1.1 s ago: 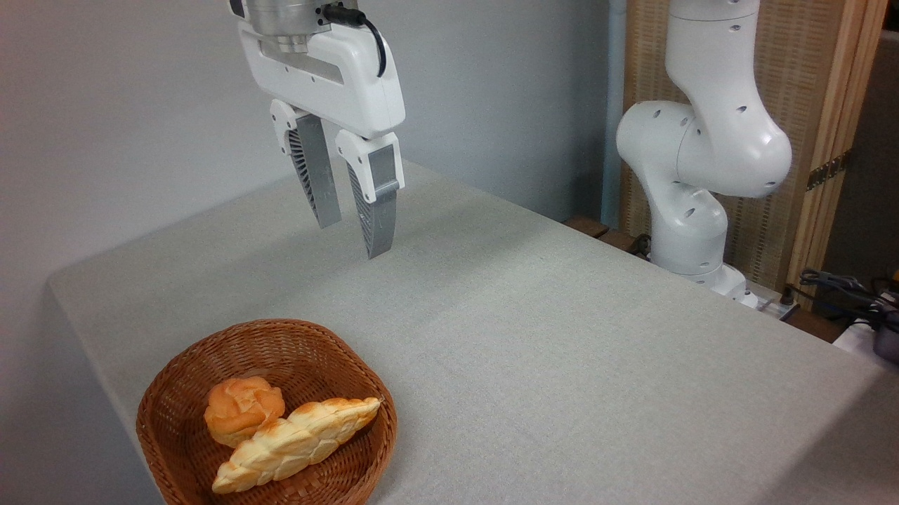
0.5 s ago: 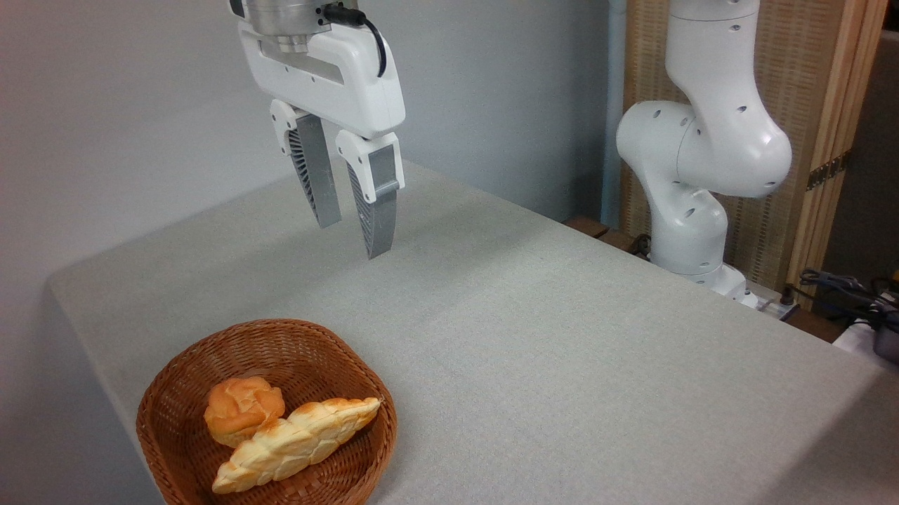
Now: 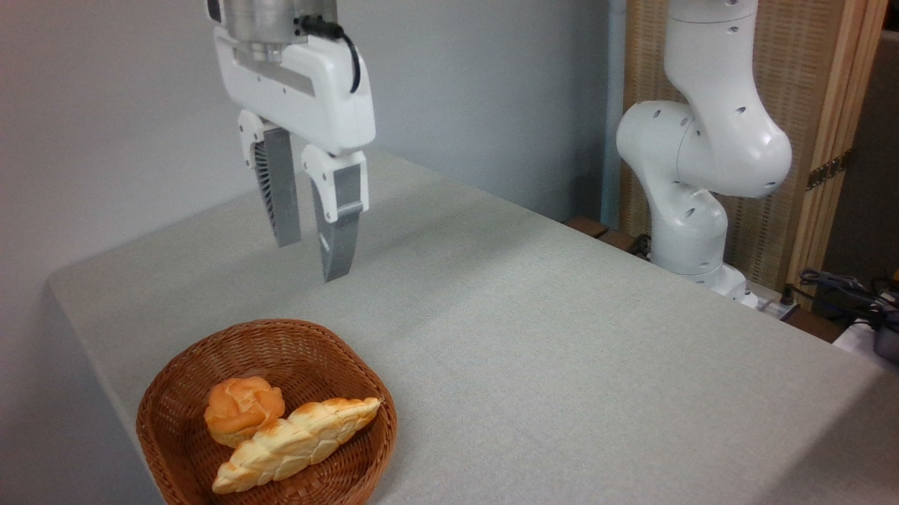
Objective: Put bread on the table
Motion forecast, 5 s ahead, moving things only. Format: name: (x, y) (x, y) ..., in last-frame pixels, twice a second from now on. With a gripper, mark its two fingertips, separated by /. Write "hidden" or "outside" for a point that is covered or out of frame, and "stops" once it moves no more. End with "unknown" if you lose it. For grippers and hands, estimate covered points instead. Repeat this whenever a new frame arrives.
round orange bread roll: (244, 411) (244, 411) (244, 411) (244, 411) (240, 411) (239, 410) (230, 398) (246, 338) (324, 289) (388, 278) (392, 289)
white gripper with gray fingers: (289, 244)/(336, 278) (230, 311)/(268, 355) (219, 346)/(247, 391) (240, 384)/(261, 426) (239, 393)/(254, 427) (239, 396)/(252, 423) (232, 389)/(242, 406) (248, 327)/(258, 343) (324, 281)/(336, 295) (386, 272)/(398, 287) (371, 266)/(385, 287)

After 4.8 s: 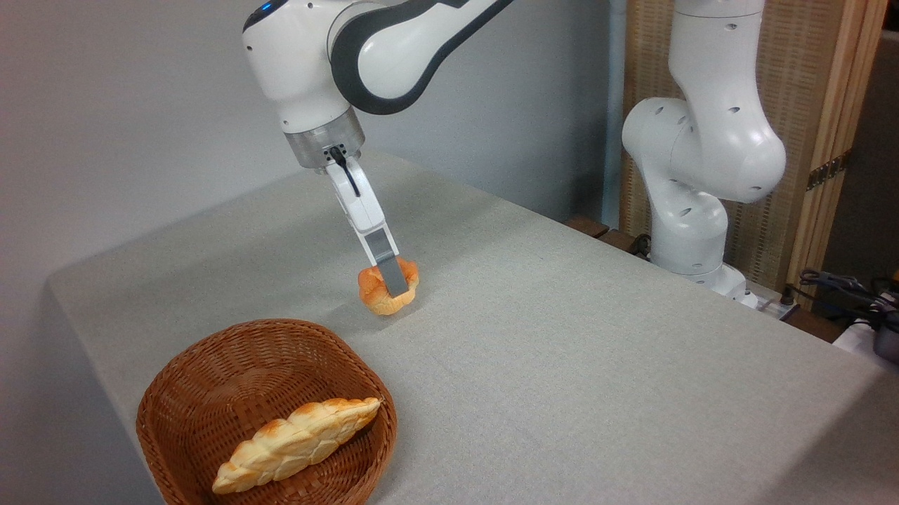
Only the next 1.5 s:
white gripper with gray fingers: (386, 279)/(398, 295) (348, 245)/(367, 275) (322, 221)/(363, 250) (318, 213)/(368, 243)

